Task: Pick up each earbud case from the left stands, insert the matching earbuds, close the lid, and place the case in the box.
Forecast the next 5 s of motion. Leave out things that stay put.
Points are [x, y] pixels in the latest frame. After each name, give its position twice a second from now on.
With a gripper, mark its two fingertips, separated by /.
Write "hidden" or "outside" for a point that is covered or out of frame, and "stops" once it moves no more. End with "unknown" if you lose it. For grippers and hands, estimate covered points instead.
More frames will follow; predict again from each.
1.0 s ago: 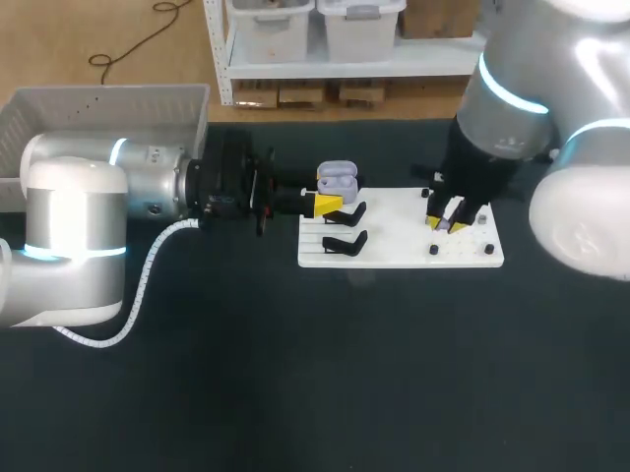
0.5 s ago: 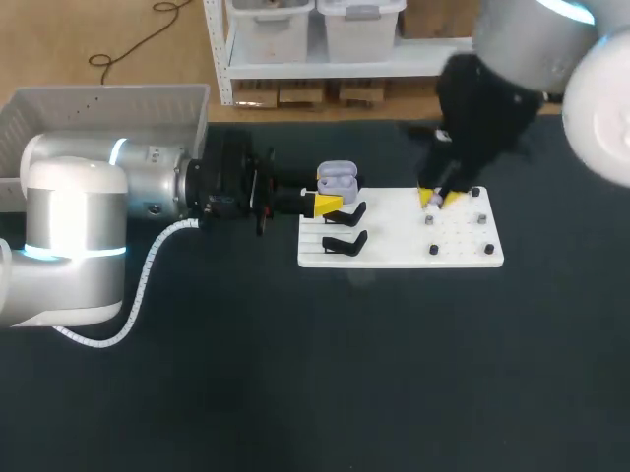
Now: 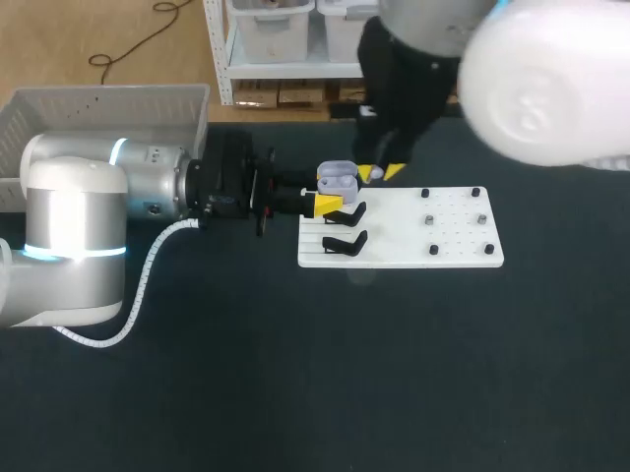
purple earbud: [376, 173] [362, 168] [356, 168] [351, 170] [341, 170] [338, 170] [334, 171] [330, 171] [330, 172] [329, 175] [329, 177]
robot's right gripper: [369, 177]/[382, 176] [356, 171]/[369, 170] [349, 171]/[362, 169] [343, 173]/[355, 170] [334, 173]/[345, 170] [332, 173]/[344, 170] [328, 174]/[339, 171] [324, 176]/[335, 172] [324, 176]/[335, 173] [324, 179]/[335, 176] [302, 168]/[345, 155]

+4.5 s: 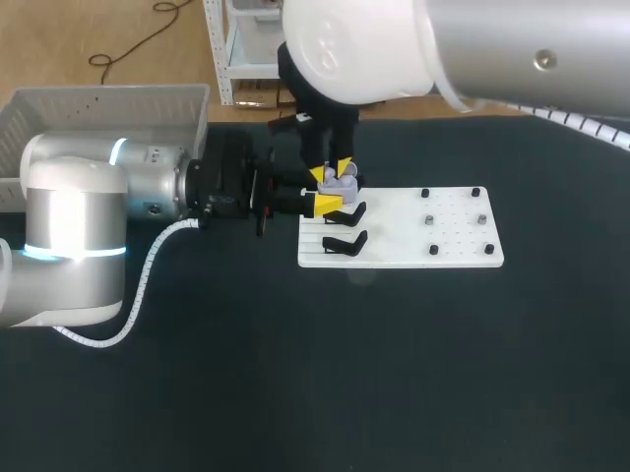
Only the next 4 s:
purple earbud case: [338, 183] [338, 183] [338, 183] [338, 183] [338, 185] [332, 180] [306, 147] [209, 76] [125, 75]
robot's left gripper: [342, 185]/[341, 198] [342, 186]/[341, 199] [342, 186]/[341, 199] [342, 186]/[341, 199] [342, 186]/[341, 199] [340, 182]/[339, 195] [308, 145]/[309, 156] [206, 79]/[211, 87] [119, 80]/[129, 85]
robot's right gripper: [324, 179]/[335, 176] [302, 168]/[345, 155] [330, 126]/[398, 120] [343, 154]/[408, 151] [342, 170]/[408, 166] [339, 121]/[410, 116] [372, 111]/[449, 112] [376, 116]/[453, 116] [376, 116]/[453, 117]

